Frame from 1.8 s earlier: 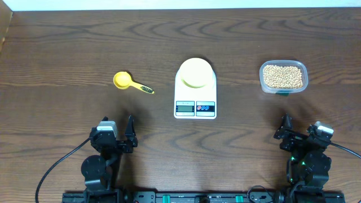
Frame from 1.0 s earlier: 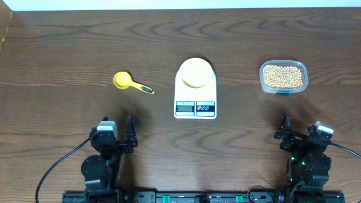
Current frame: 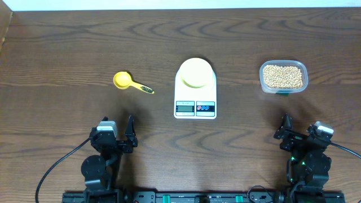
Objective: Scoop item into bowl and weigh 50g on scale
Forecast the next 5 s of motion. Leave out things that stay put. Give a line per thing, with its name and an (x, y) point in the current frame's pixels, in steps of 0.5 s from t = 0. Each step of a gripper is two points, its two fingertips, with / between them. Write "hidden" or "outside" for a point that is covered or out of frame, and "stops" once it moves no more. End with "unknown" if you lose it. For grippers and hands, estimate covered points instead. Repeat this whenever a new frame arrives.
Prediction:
robot's left gripper: (108, 117)/(131, 118) (108, 117)/(131, 118) (108, 117)/(131, 118) (108, 117)/(131, 118) (104, 113)/(129, 114) (86, 64)/(115, 65) (78, 62)/(106, 56) (65, 62)/(91, 52) (71, 65)/(96, 57) (79, 70)/(105, 64) (88, 74)/(113, 69)
robot's right gripper: (286, 115)/(315, 125) (286, 115)/(315, 125) (286, 115)/(315, 125) (287, 114)/(316, 123) (295, 104)/(330, 112) (307, 64)/(350, 66) (274, 59)/(304, 61) (279, 55)/(308, 63) (281, 56)/(307, 68) (271, 52)/(295, 63) (257, 59)/(278, 68)

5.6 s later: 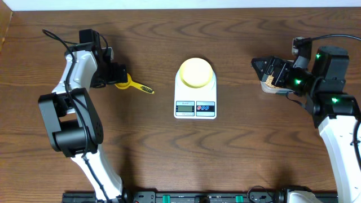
yellow measuring scoop: (130, 83) (130, 82) (129, 82) (129, 82) (129, 82) (129, 81) (133, 81) (127, 60) (177, 58) (204, 54) (212, 51)
robot's left gripper: (101, 80)/(124, 78) (100, 74)/(117, 72) (100, 74)/(116, 73) (103, 76)/(116, 74) (107, 80)/(116, 79) (112, 80)/(113, 79) (116, 82)/(117, 82) (110, 61)/(111, 61) (164, 56)/(165, 56) (194, 52)/(195, 52) (195, 47)/(196, 47)
robot's right gripper: (253, 61)/(273, 66) (253, 63)/(273, 69) (253, 63)/(273, 69) (254, 63)/(275, 69) (255, 62)/(276, 69) (256, 62)/(276, 69) (257, 61)/(278, 69) (253, 56)/(274, 58) (250, 53)/(267, 57) (233, 61)/(245, 57) (233, 62)/(243, 58)

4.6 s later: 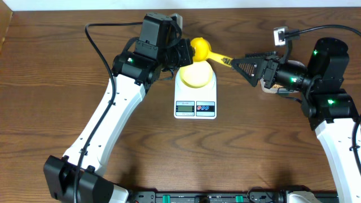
yellow measuring scoop: (209, 54) (213, 51) (219, 55) (219, 56) (220, 56) (220, 58) (227, 56) (272, 61) hidden hidden hidden
robot's left gripper: (193, 49)/(194, 49) (197, 48)/(197, 48) (203, 52)/(204, 52) (205, 52)/(205, 52) (205, 52)/(205, 52) (202, 52)/(206, 52) (195, 58)/(203, 59) (168, 67)/(182, 68) (155, 64)/(177, 65) stops
robot's right gripper: (233, 62)/(244, 58) (233, 62)/(243, 58) (234, 61)/(243, 57) (235, 60)/(241, 58) (230, 62)/(233, 61) (232, 63)/(232, 63) (239, 62)/(239, 62) (277, 67)/(277, 67) (294, 85)/(294, 85) (295, 80)/(295, 80) (290, 76)/(290, 76)

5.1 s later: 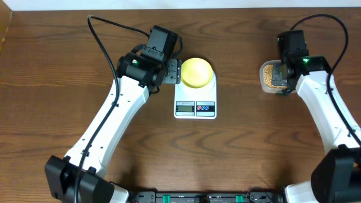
robot's left gripper: (154, 66)/(176, 68) (154, 68)/(175, 70) (153, 69)/(175, 70) (153, 69)/(175, 70) (153, 69)/(175, 70) (153, 69)/(175, 70) (153, 72)/(175, 74) (172, 91)/(193, 99) (195, 107)/(214, 117) (201, 111)/(218, 119) (205, 106)/(221, 115)
robot's right gripper: (290, 76)/(290, 76) (288, 77)/(288, 77) (287, 81)/(287, 81) (285, 85)/(285, 85) (279, 86)/(279, 86) (285, 85)/(285, 85) (279, 86)/(279, 86) stops

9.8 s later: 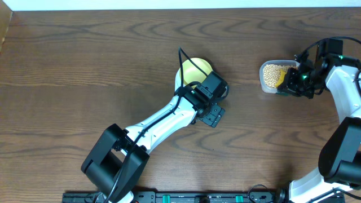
robot's left gripper: (202, 105)/(218, 116) (201, 107)/(218, 117) (203, 106)/(220, 115) (203, 108)/(219, 117) (203, 108)/(219, 117) (203, 106)/(219, 116) (203, 107)/(219, 116) (201, 103)/(218, 112) (176, 115)/(196, 124) (171, 117)/(191, 124) (168, 109)/(190, 117)

